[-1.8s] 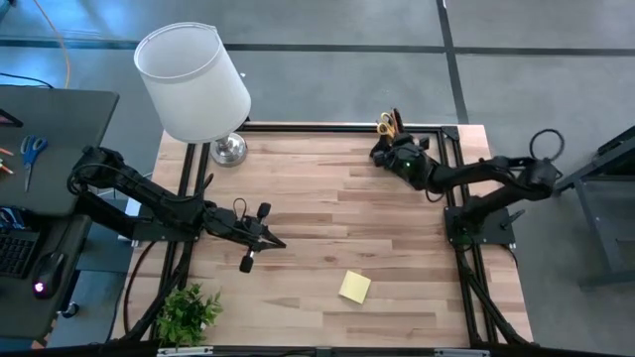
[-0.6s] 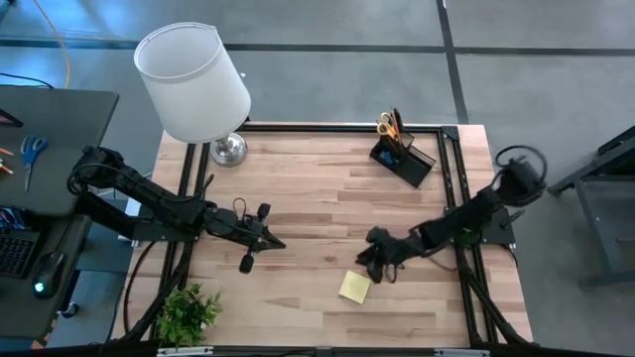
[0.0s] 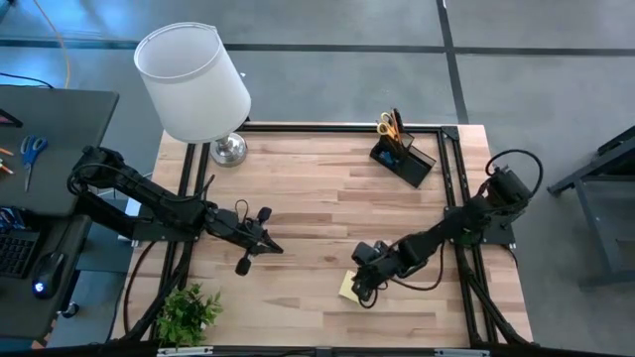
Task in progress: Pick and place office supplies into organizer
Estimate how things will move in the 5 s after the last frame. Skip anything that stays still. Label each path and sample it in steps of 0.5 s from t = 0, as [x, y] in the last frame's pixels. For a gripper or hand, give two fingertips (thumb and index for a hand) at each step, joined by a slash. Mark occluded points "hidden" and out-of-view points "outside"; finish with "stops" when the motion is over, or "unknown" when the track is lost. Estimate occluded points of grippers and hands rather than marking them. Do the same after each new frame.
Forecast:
yellow sticky note pad: [354, 287] [354, 287] [354, 287] [354, 285] [354, 281] [343, 268] [331, 240] hidden hidden [418, 162] [416, 163]
robot's right gripper: [352, 279]/[357, 270] [344, 301]/[349, 291] [345, 313]/[348, 302] [355, 304]/[358, 294] [356, 296]/[359, 288] [349, 283]/[349, 282] [335, 253]/[335, 252] [334, 210]/[334, 210] [384, 191]/[384, 191] [421, 172]/[421, 172] [420, 167]/[420, 167]

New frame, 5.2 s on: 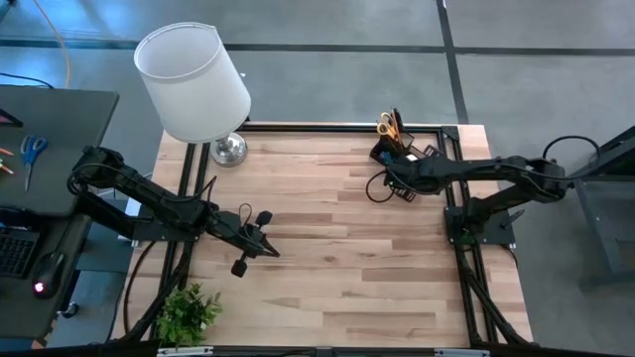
robot's left gripper: [279, 257]/[278, 257] [279, 257]/[278, 257] [279, 257]/[278, 257] [279, 257]/[278, 257] [278, 258]/[278, 259] [278, 258]/[278, 258] [278, 258]/[278, 258] [278, 258]/[278, 258] [280, 256]/[280, 257] [278, 238]/[278, 239] [265, 221]/[265, 222]
robot's right gripper: [416, 168]/[416, 168] [416, 167]/[416, 167] [413, 172]/[417, 167] [398, 186]/[402, 183] [402, 189]/[405, 188] [405, 185]/[405, 184] [407, 179]/[407, 179] [407, 181]/[407, 181] [395, 171]/[395, 171] [352, 197]/[353, 197] [379, 186]/[379, 186]

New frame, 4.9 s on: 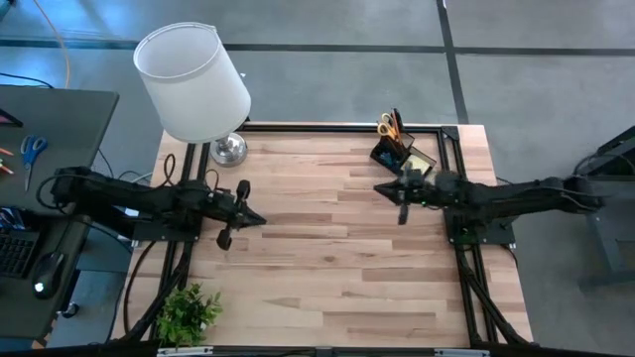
robot's left gripper: [267, 223]/[267, 223] [258, 218]/[258, 219] [251, 217]/[251, 217] [241, 214]/[241, 214] [248, 218]/[248, 218] stops
robot's right gripper: [371, 189]/[371, 188] [393, 184]/[393, 184] [395, 186]/[395, 186] [395, 187]/[395, 187] [394, 190]/[394, 189] [393, 193]/[394, 192] [401, 189]/[401, 189] [399, 188]/[399, 188] [398, 194]/[398, 194] stops

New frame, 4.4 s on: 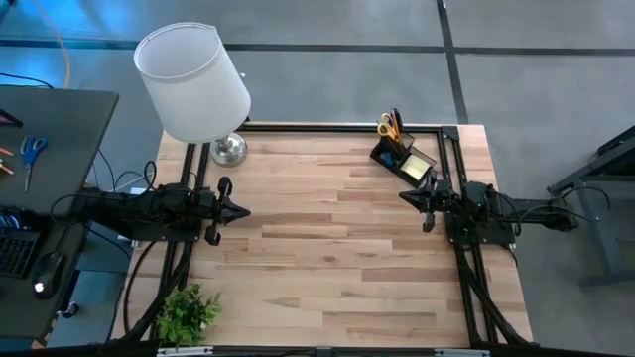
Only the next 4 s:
human hand: outside outside outside outside outside outside [6, 305]/[30, 279] [9, 299]/[31, 274] [15, 288]/[33, 267]

